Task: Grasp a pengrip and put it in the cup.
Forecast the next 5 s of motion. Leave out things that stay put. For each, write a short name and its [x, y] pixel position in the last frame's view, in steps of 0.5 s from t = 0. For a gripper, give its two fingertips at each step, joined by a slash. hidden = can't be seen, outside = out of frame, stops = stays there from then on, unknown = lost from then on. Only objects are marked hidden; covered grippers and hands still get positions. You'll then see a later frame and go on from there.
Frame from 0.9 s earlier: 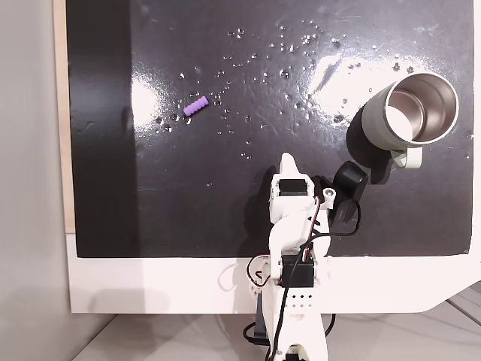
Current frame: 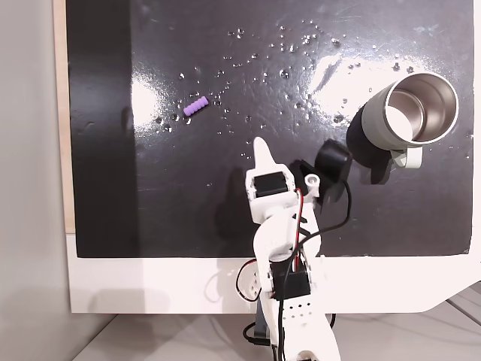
purple pen grip: [195, 106] [195, 106] hidden hidden hidden hidden hidden hidden hidden hidden [386, 120]
gripper: [259, 142]/[259, 142] [215, 82]/[215, 82] [175, 55]/[175, 55] [153, 52]/[153, 52] [169, 74]/[169, 72] [188, 104]/[180, 86] [201, 114]/[193, 100] [203, 111]/[199, 104] [221, 109]/[221, 108] [291, 114]/[291, 114] [386, 125]/[386, 125]

